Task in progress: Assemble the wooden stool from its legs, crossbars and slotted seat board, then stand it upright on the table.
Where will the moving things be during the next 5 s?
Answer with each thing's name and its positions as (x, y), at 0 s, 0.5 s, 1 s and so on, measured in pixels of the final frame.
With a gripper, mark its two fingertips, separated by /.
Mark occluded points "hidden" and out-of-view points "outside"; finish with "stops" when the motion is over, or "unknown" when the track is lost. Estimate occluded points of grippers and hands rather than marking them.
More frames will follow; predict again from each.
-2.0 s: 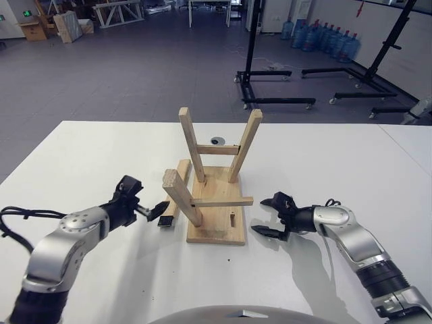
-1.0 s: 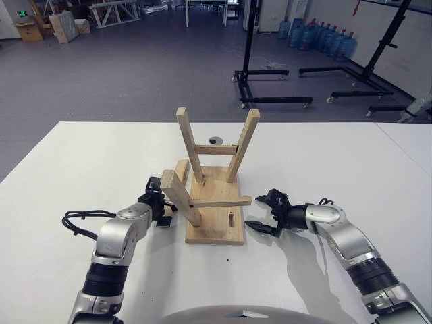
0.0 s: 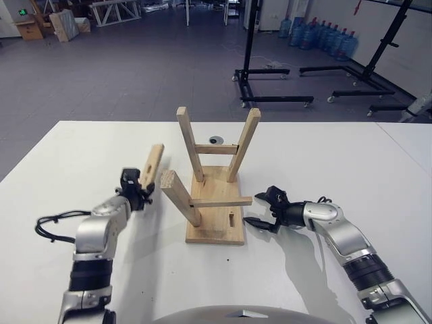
wooden leg with black tip: (149, 174) (164, 64) (230, 59) (245, 73) (248, 80) (250, 86) (260, 100) (298, 145) (284, 190) (269, 195) (267, 193)
left gripper: (140, 182)/(154, 184) (145, 89)/(166, 92) (201, 89)/(220, 96) (212, 101)/(230, 110) (216, 109)/(235, 117) (220, 111)/(236, 121) (205, 104)/(220, 113) (137, 83)/(160, 81) (143, 110)/(165, 106) (145, 115)/(167, 111) (149, 120)/(171, 116)
right gripper: (254, 196)/(243, 219) (279, 117)/(273, 119) (261, 50)/(273, 29) (250, 65)/(259, 37) (242, 59)/(252, 43) (241, 60)/(248, 51) (254, 75)/(257, 70) (293, 124)/(289, 128) (275, 168)/(274, 180) (261, 175)/(257, 190) (258, 173)/(254, 187)

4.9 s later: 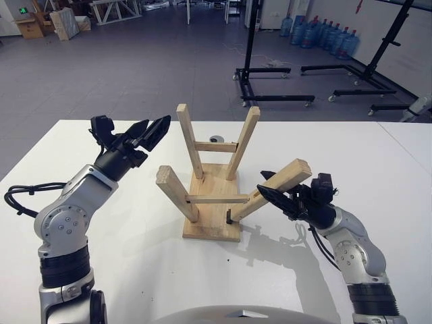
wooden stool: (213, 180) (211, 183) (211, 183) (213, 180) (211, 177) (207, 165) (204, 155) (204, 154) (204, 157) (203, 160) (203, 163)
wooden leg with black tip: (269, 192) (261, 196) (258, 196) (256, 195) (250, 193) (236, 179) (224, 167) (219, 169) (221, 173) (226, 176) (231, 180)
left gripper: (149, 119)/(170, 115) (151, 122)/(173, 118) (150, 117)/(174, 116) (137, 106)/(164, 105) (132, 98)/(162, 99) (149, 73)/(186, 95) (168, 83)/(202, 116) (182, 112)/(206, 145) (160, 111)/(184, 136) (112, 96)/(145, 108) (64, 80)/(106, 80)
right gripper: (261, 171)/(257, 186) (249, 177)/(246, 192) (246, 178)/(242, 194) (245, 177)/(240, 193) (239, 175)/(233, 192) (228, 161)/(219, 176) (218, 149)/(207, 162) (215, 152)/(203, 163) (216, 158)/(205, 169) (219, 161)/(210, 174) (221, 165)/(215, 180)

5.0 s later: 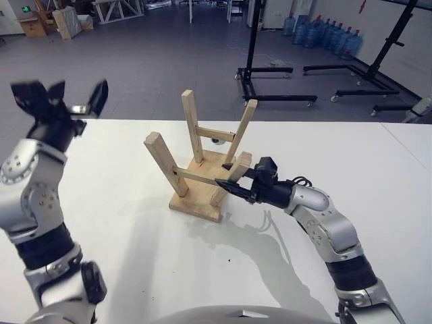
wooden stool: (203, 163) (204, 167) (203, 167) (199, 167) (203, 169) (203, 169) (208, 170) (214, 172) (219, 173) stops
wooden leg with black tip: (231, 180) (233, 183) (229, 183) (224, 182) (227, 184) (227, 185) (213, 185) (195, 185) (181, 184) stops
left gripper: (64, 80)/(106, 80) (133, 140)/(157, 151) (132, 146)/(161, 158) (127, 147)/(157, 159) (135, 151)/(164, 163) (116, 157)/(139, 173) (137, 147)/(157, 162) (170, 133)/(188, 145) (195, 124)/(212, 135) (188, 136)/(203, 155) (181, 148)/(194, 174)
right gripper: (221, 165)/(215, 180) (222, 169)/(217, 184) (219, 169)/(212, 184) (214, 168)/(207, 183) (218, 185)/(203, 205) (257, 167)/(243, 185) (274, 134)/(264, 153) (284, 100)/(277, 120) (290, 79)/(286, 99) (281, 108)/(279, 128) (271, 137)/(272, 158)

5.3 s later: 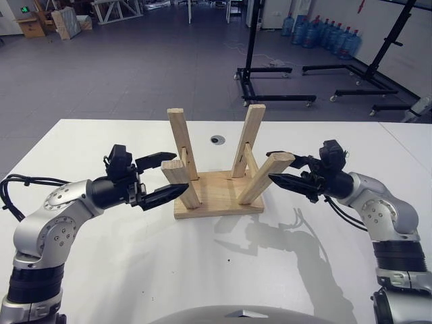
wooden stool: (219, 173) (220, 177) (222, 181) (223, 187) (223, 192) (223, 192) (223, 192) (223, 192) (223, 192) (222, 187) (219, 149)
wooden leg with black tip: (181, 184) (182, 175) (184, 166) (186, 162) (188, 164) (188, 164) (188, 164) (188, 164) (188, 164) (185, 160) hidden
left gripper: (177, 155)/(189, 186) (180, 146)/(190, 164) (183, 137)/(191, 143) (187, 135)/(193, 133) (177, 122)/(181, 112) (143, 155)/(149, 157) (145, 197)/(155, 221) (171, 202)/(182, 230) (181, 204)/(191, 226) (181, 205)/(189, 219) (177, 151)/(184, 152)
right gripper: (266, 154)/(268, 176) (260, 145)/(260, 157) (255, 136)/(251, 139) (251, 136)/(245, 134) (257, 131)/(255, 118) (293, 155)/(286, 155) (297, 194)/(289, 216) (274, 206)/(266, 235) (264, 208)/(255, 231) (263, 206)/(255, 220) (262, 155)/(256, 156)

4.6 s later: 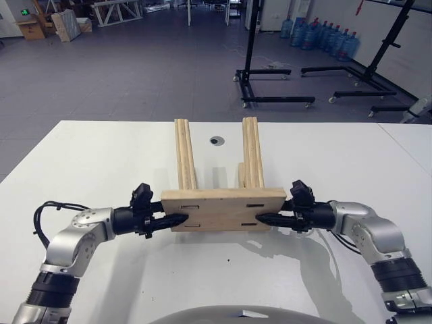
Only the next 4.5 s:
wooden stool: (221, 186) (219, 140) (215, 126) (216, 133) (219, 133) (208, 130) (200, 130) (199, 130) (206, 128) (213, 127)
wooden leg with black tip: (184, 159) hidden hidden (188, 128) (189, 128) (182, 126) (172, 127) (168, 126) (174, 125) (180, 123)
left gripper: (180, 205)/(188, 217) (176, 138)/(183, 136) (171, 114)/(176, 102) (169, 115)/(173, 100) (172, 121)/(177, 90) (163, 130)/(165, 101) (161, 132)/(163, 100) (149, 131)/(153, 100) (121, 127)/(130, 100) (94, 123)/(108, 101)
right gripper: (263, 205)/(255, 217) (262, 142)/(256, 141) (257, 116)/(250, 105) (261, 119)/(257, 106) (260, 122)/(258, 90) (269, 118)/(271, 85) (259, 159)/(255, 134) (254, 182)/(246, 163) (257, 181)/(248, 164) (260, 179)/(249, 165)

